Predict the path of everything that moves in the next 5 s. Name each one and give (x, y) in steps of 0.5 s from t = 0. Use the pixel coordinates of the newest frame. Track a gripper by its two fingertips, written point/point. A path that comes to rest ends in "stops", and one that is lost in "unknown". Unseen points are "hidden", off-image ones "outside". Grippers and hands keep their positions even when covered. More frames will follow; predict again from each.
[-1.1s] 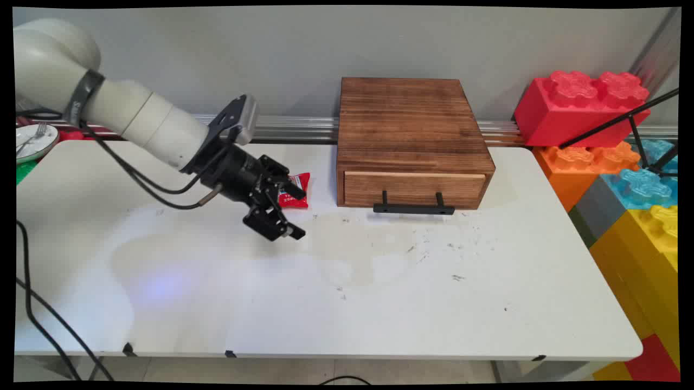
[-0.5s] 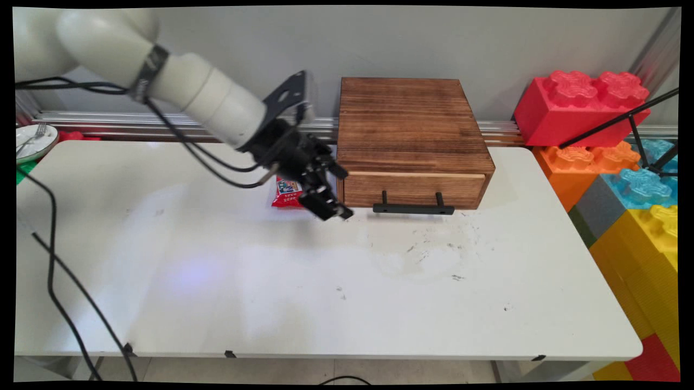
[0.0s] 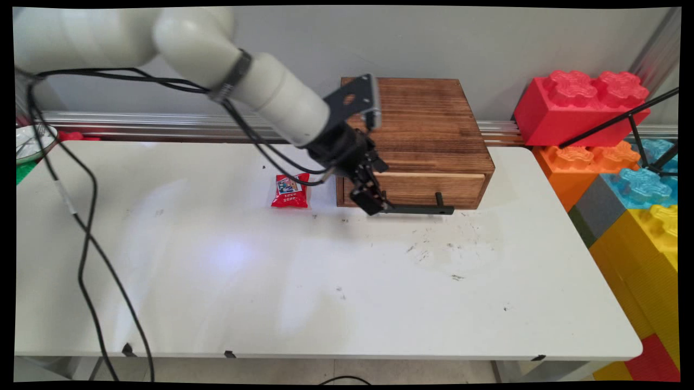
wooden drawer with black handle: (411, 163) (411, 163) (411, 163) (411, 163) (411, 164) (412, 175) (415, 191) (417, 207) (420, 224) (423, 237) (423, 240)
blue box: hidden hidden hidden hidden hidden hidden (420, 188) (423, 205) (426, 224) (429, 239) (429, 242)
green and orange snack packet: hidden hidden hidden hidden hidden hidden (408, 194) (409, 214) (412, 234) (414, 250) (414, 253)
black robot gripper: (385, 168)/(388, 207) (402, 181)/(407, 220) (411, 193)/(418, 231) (413, 201)/(421, 239) (415, 209)/(424, 247) (419, 223)/(428, 264) (421, 245)/(432, 290) (424, 269)/(436, 319) (428, 294)/(440, 348) (431, 315)/(444, 373) (428, 321)/(440, 379)

